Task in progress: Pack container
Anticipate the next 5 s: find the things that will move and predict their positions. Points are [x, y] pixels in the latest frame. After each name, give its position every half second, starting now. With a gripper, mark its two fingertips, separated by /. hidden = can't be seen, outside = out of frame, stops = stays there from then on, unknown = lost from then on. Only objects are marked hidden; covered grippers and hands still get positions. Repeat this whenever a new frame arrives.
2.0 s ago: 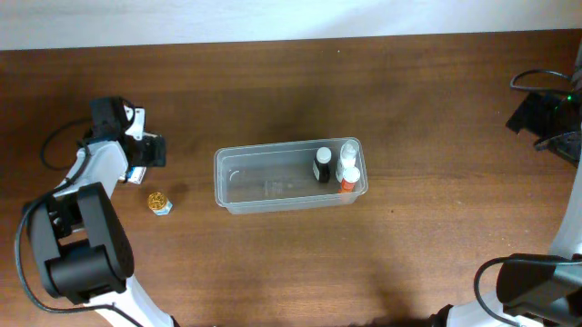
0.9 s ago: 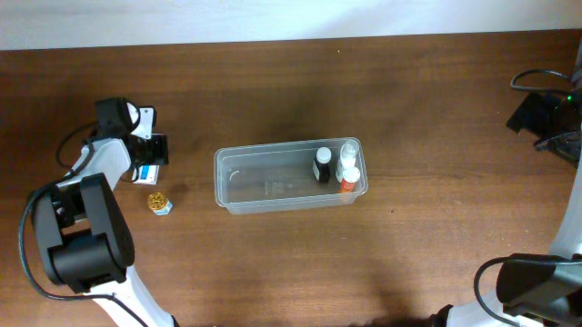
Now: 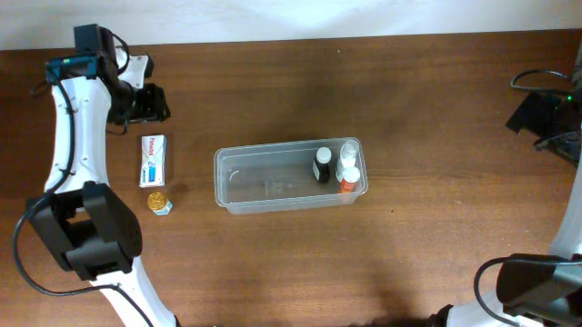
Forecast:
white Panadol box: [153, 161] [153, 161] [153, 161] [153, 161] [158, 146] [163, 132] [185, 115] [216, 126] [248, 154] [266, 180] [268, 184]
robot's left gripper: [146, 117]/[169, 115] [137, 144]/[165, 139] [140, 163]/[168, 160] [143, 168]/[169, 164] [150, 167]/[163, 165] [156, 162]/[172, 158] [181, 120]/[195, 120] [223, 110]/[237, 117] [243, 154]/[253, 163] [265, 174]/[270, 185] [267, 180]/[270, 191]

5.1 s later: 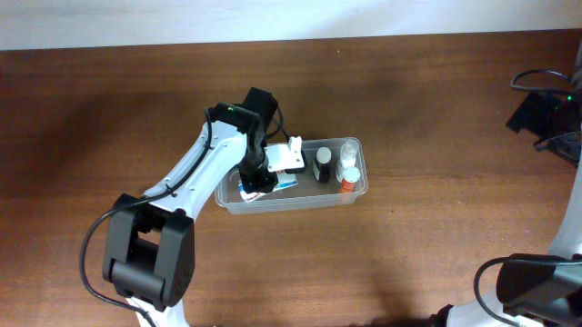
white Panadol box: [268, 184] [279, 183] stops
robot's left gripper: [267, 180]/[270, 191] [279, 177]/[281, 189] [279, 181]/[281, 193] [280, 177]/[282, 195] [284, 169]/[287, 187] [236, 126]/[268, 160] [148, 151]/[196, 152] [134, 188]/[177, 176] [138, 208]/[179, 195] [145, 212]/[183, 200] [155, 211]/[177, 205]

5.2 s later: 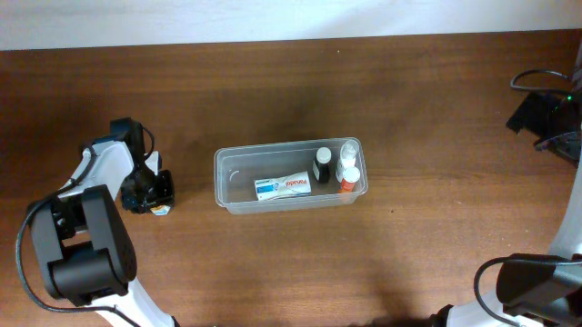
small jar with gold lid: [159, 203] [162, 199] [188, 167] [218, 136] [233, 151] [248, 166] [251, 175] [244, 174] stops
robot's left gripper: [156, 211]/[174, 206] [161, 206]/[175, 201] [172, 161]/[188, 156] [229, 139]/[245, 142] [254, 167]/[271, 171] [249, 179]/[266, 181] [247, 178]/[264, 176] [238, 178]/[254, 175] [237, 181]/[252, 177] stops

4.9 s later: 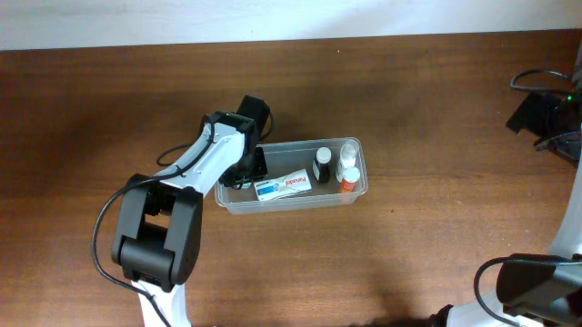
robot's left gripper: [236, 183]/[252, 180] [236, 183]/[252, 180] [235, 183]/[254, 179] [235, 183]/[254, 179] [235, 157]/[255, 154] [196, 155]/[238, 153] [171, 199]/[233, 207] [153, 240]/[213, 249] [196, 198]/[248, 215] [196, 193]/[243, 209] [174, 192]/[224, 208]

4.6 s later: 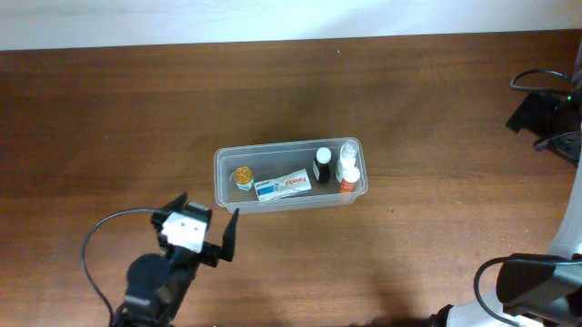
robot's left gripper: [189, 194]/[237, 211] [171, 190]/[222, 207] [159, 197]/[211, 205] [153, 207]/[202, 211] stops
robot's right gripper: [519, 130]/[569, 159] [519, 130]/[569, 159] [519, 130]/[569, 159] [520, 130]/[569, 159] [519, 130]/[569, 159] [519, 130]/[569, 159] [493, 121]/[546, 145] [455, 87]/[518, 102] [443, 136]/[505, 131] [430, 175]/[486, 169] [414, 191]/[463, 186]

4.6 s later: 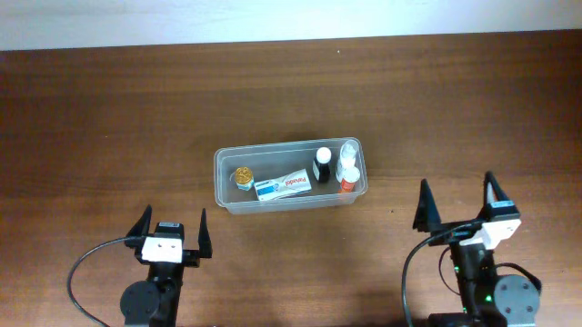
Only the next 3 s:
robot's right gripper: [426, 180]/[480, 174] [411, 193]/[459, 188] [406, 199]/[451, 195] stops

